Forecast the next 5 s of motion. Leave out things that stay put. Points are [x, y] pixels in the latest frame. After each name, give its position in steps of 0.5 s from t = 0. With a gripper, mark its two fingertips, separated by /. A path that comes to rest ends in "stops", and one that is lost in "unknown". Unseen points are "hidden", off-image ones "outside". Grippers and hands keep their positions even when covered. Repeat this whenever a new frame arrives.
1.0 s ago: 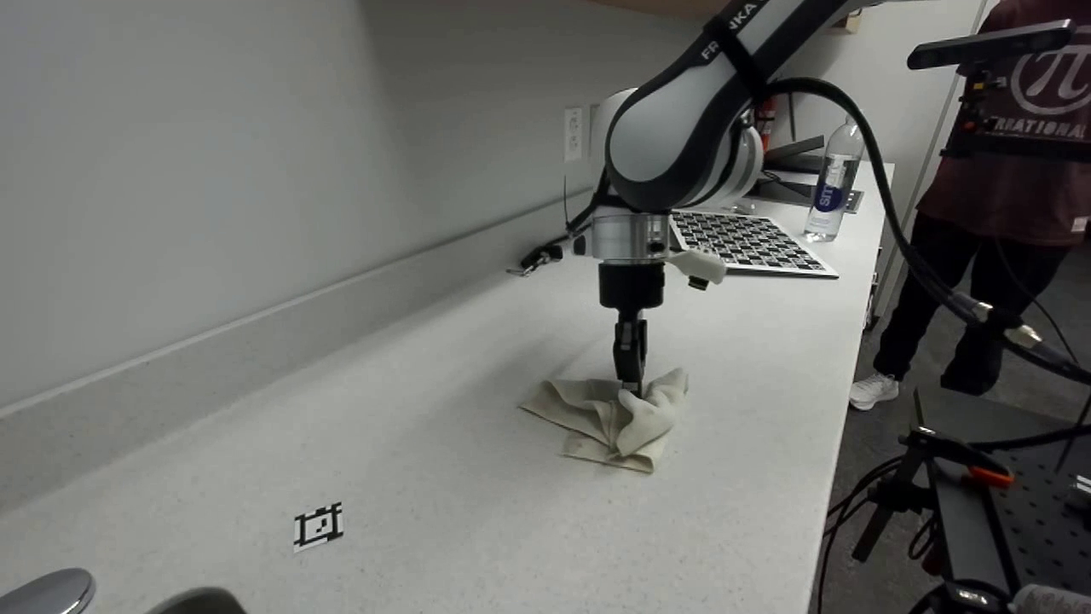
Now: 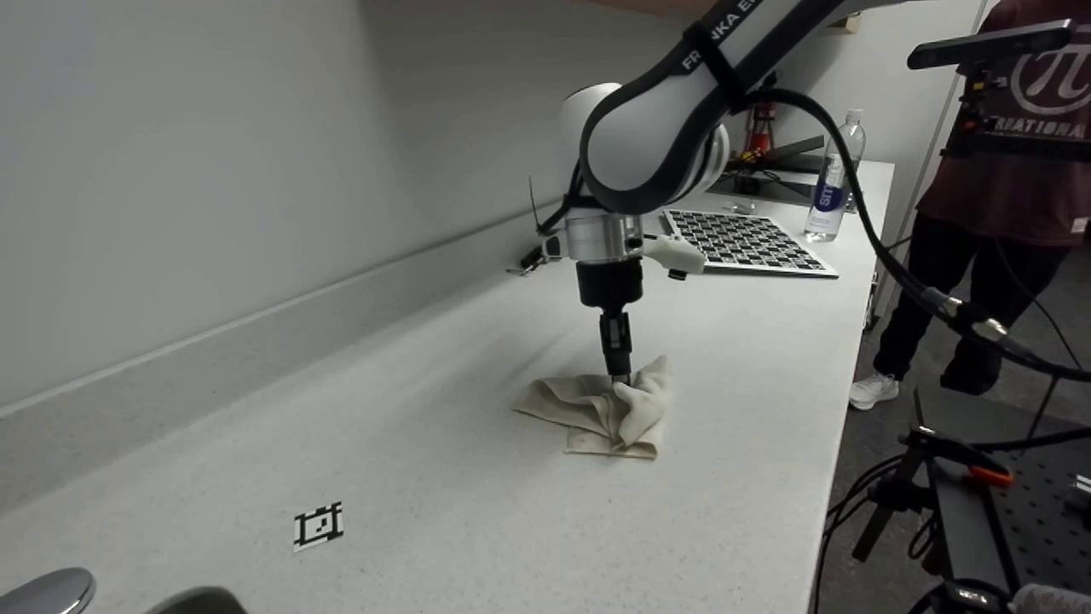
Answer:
beige cloth: [603, 409] [542, 371] [510, 356] [517, 360] [566, 386] [601, 408] [608, 422] [603, 429] stops
gripper: [623, 396]/[623, 397] [559, 363]/[559, 363] [523, 348]/[523, 349] [535, 352]/[535, 352] [587, 376]/[587, 376] [627, 397]/[627, 397] [626, 409]/[626, 410] [617, 409]/[618, 409] [611, 411]/[613, 414] [610, 398]/[626, 424] [608, 376]/[634, 417]

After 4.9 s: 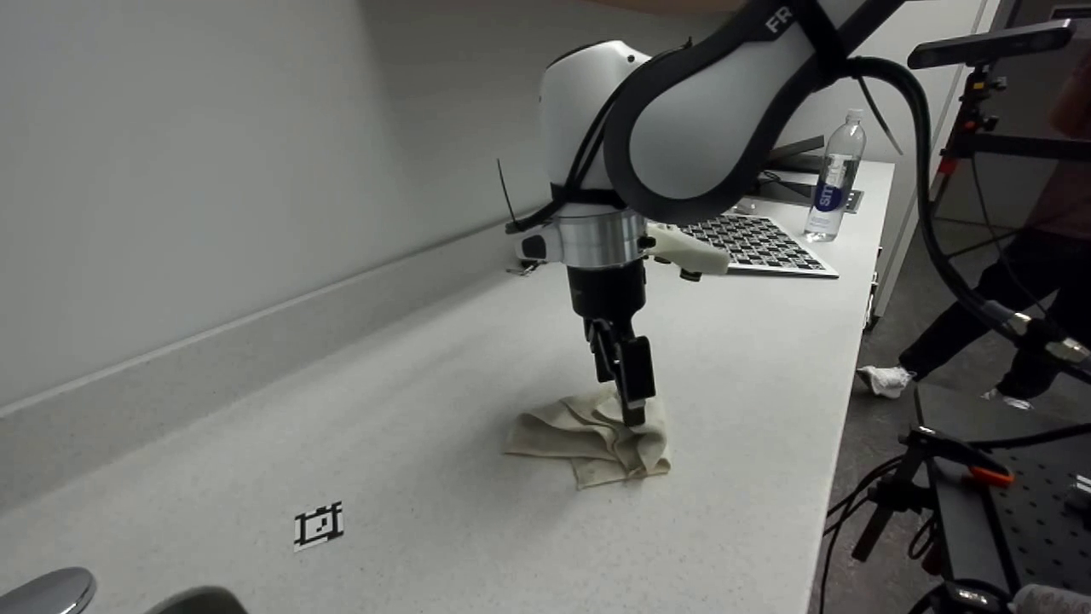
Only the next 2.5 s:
gripper: [607, 381]/[633, 421] [611, 367]/[640, 410] [616, 351]/[649, 400] [617, 340]/[651, 391] [614, 350]/[652, 402] [615, 352]/[654, 404]

